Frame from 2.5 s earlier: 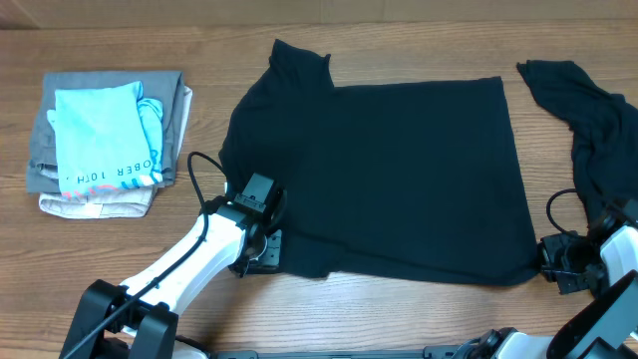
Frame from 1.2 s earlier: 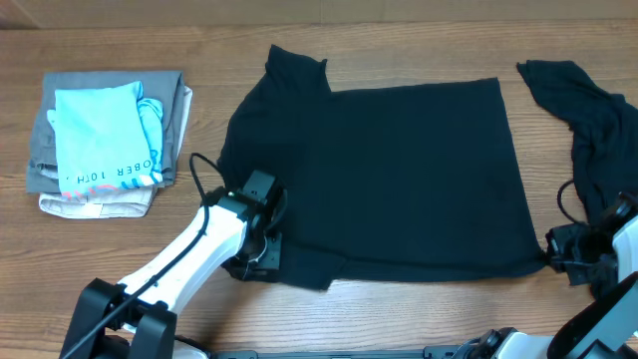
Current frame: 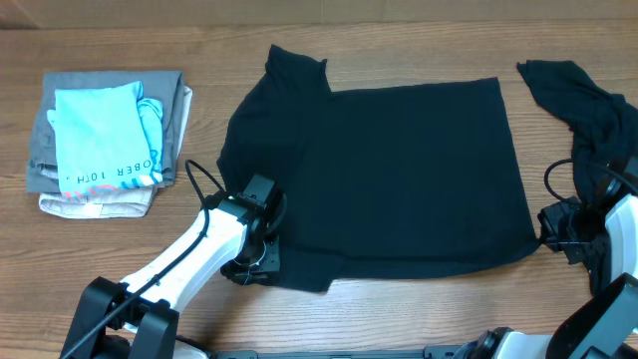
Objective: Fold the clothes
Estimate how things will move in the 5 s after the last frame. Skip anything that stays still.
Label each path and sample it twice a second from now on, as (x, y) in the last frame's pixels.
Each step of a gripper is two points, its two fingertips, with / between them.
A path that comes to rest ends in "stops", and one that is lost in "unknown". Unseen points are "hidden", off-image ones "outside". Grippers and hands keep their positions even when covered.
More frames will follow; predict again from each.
black t-shirt: (373, 177) (373, 177) (373, 177) (373, 177) (373, 177) (373, 177) (373, 177) (373, 177) (371, 175) (366, 166) (363, 160)
robot's left gripper: (258, 273)/(259, 273) (258, 272)/(261, 272) (257, 267)/(262, 267) (257, 266)/(270, 264) (255, 266)/(271, 264) (251, 274)/(270, 272) (262, 275)/(262, 275) (254, 273)/(254, 273) (249, 250)/(249, 250) (235, 218)/(235, 217) (226, 203)/(226, 202)
robot's right gripper: (544, 241)/(544, 241) (544, 241)/(544, 241) (544, 241)/(544, 242) (544, 240)/(545, 242) (543, 240)/(545, 242) (543, 240)/(545, 242) (544, 240)/(545, 241) (543, 240)/(543, 240) (539, 224)/(539, 224) (541, 212)/(541, 212) (528, 185)/(528, 185)

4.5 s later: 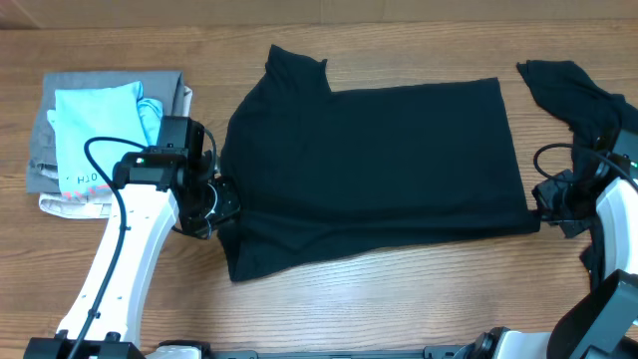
black t-shirt: (366, 166) (363, 160) (362, 156) (362, 153) (362, 152) (362, 152) (362, 152) (362, 152) (362, 156) (367, 169) (366, 173)
robot's left gripper: (235, 218)/(235, 217) (226, 203)/(226, 202) (220, 189)/(220, 189) (227, 195)/(227, 195) (228, 190)/(228, 190) (216, 179)/(231, 173) (232, 209)/(247, 204) (242, 236)/(252, 231) (243, 255)/(253, 251) (223, 256)/(235, 251) (215, 249)/(225, 246)
robot's right gripper: (541, 212)/(541, 212) (528, 185)/(528, 185) (511, 171)/(512, 171) (507, 156)/(507, 156) (505, 141)/(509, 145) (508, 124)/(533, 149) (527, 172)/(527, 172) (501, 190)/(502, 190) (501, 194)/(501, 194) (509, 230)/(509, 230) (516, 235)/(516, 235)

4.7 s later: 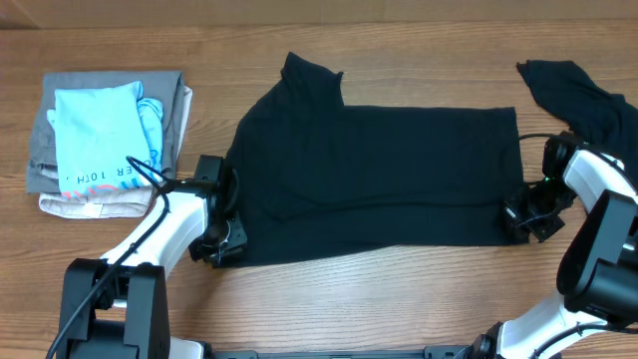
robot's left gripper: (220, 254)/(231, 250) (215, 235)/(222, 232) (228, 209)/(229, 209) (231, 210)/(232, 209) (230, 210)/(233, 209) (230, 209)/(233, 208) (230, 209)/(234, 208) (230, 210)/(234, 208) (231, 210)/(233, 209) (220, 213)/(220, 213) (191, 209)/(192, 209)
robot's right gripper: (510, 237)/(510, 237) (514, 219)/(514, 219) (454, 201)/(454, 201) (407, 214)/(407, 214) (404, 212)/(404, 212) (407, 215)/(407, 215) (405, 208)/(405, 208) (405, 197)/(405, 198) (404, 178)/(409, 179) (394, 165)/(395, 165) (311, 198)/(318, 193)

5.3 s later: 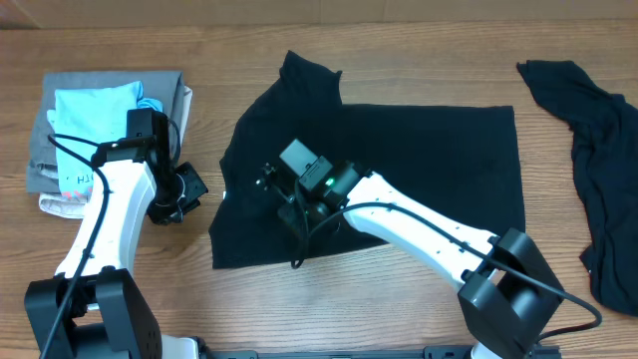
robot's left gripper: (191, 208)/(192, 208) (192, 208)/(192, 208) (193, 209)/(193, 209) (193, 210)/(193, 209) (192, 211)/(194, 210) (193, 212)/(194, 211) (194, 213)/(194, 213) (210, 129)/(234, 123) (259, 49)/(287, 46) (273, 40)/(297, 38) (284, 63)/(304, 63)
robot's right gripper: (292, 219)/(300, 210) (292, 218)/(300, 209) (276, 233)/(292, 214) (277, 222)/(289, 206) (280, 218)/(286, 211) (287, 198)/(287, 198) (301, 166)/(312, 159) (361, 112)/(390, 109) (517, 72)/(549, 86) (504, 87)/(531, 98) (504, 88)/(530, 98)

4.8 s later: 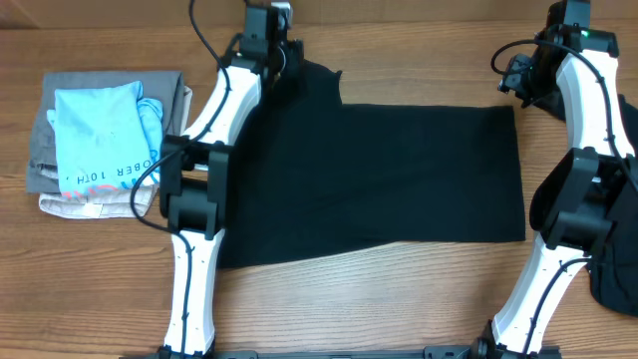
black t-shirt: (365, 171) (365, 171) (365, 171) (365, 171) (365, 171) (364, 171) (361, 171) (360, 175) (360, 183) (358, 197) (357, 204)
robot's left gripper: (279, 53)/(301, 53) (285, 62)/(301, 63) (289, 66)/(291, 67) (289, 69)/(289, 69) (289, 71)/(289, 71) (288, 75)/(288, 75) (263, 68)/(263, 68) (242, 86)/(242, 86) (224, 124)/(225, 124) (247, 158)/(247, 158) (237, 187)/(237, 187)
robot's right gripper: (503, 89)/(529, 99) (504, 85)/(530, 95) (503, 84)/(531, 94) (490, 102)/(520, 112) (488, 109)/(517, 118) (498, 110)/(508, 113) (498, 113)/(499, 113) (497, 112)/(497, 112) (492, 130)/(492, 130) (504, 153)/(504, 153) (527, 172)/(528, 172)

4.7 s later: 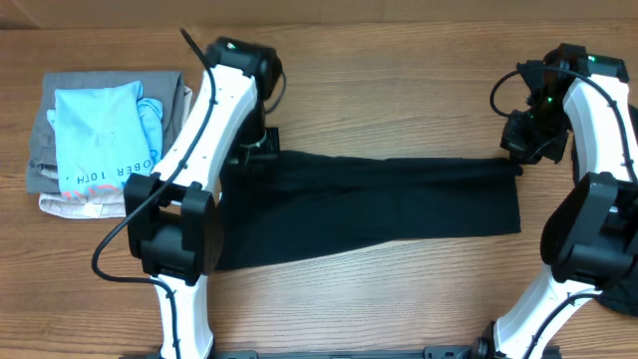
robot's left gripper: (250, 182)/(250, 182) (239, 198)/(239, 198) (233, 224)/(233, 224) (217, 235)/(241, 232) (241, 187)/(252, 185) (257, 193)/(261, 192) stops
robot's right gripper: (513, 163)/(513, 163) (525, 180)/(525, 180) (516, 193)/(516, 193) (507, 195)/(528, 205) (504, 163)/(509, 167) (438, 179)/(438, 179) (415, 200)/(415, 200) (427, 225)/(427, 225) (432, 219)/(432, 219) (448, 190)/(448, 190) (475, 222)/(475, 222)

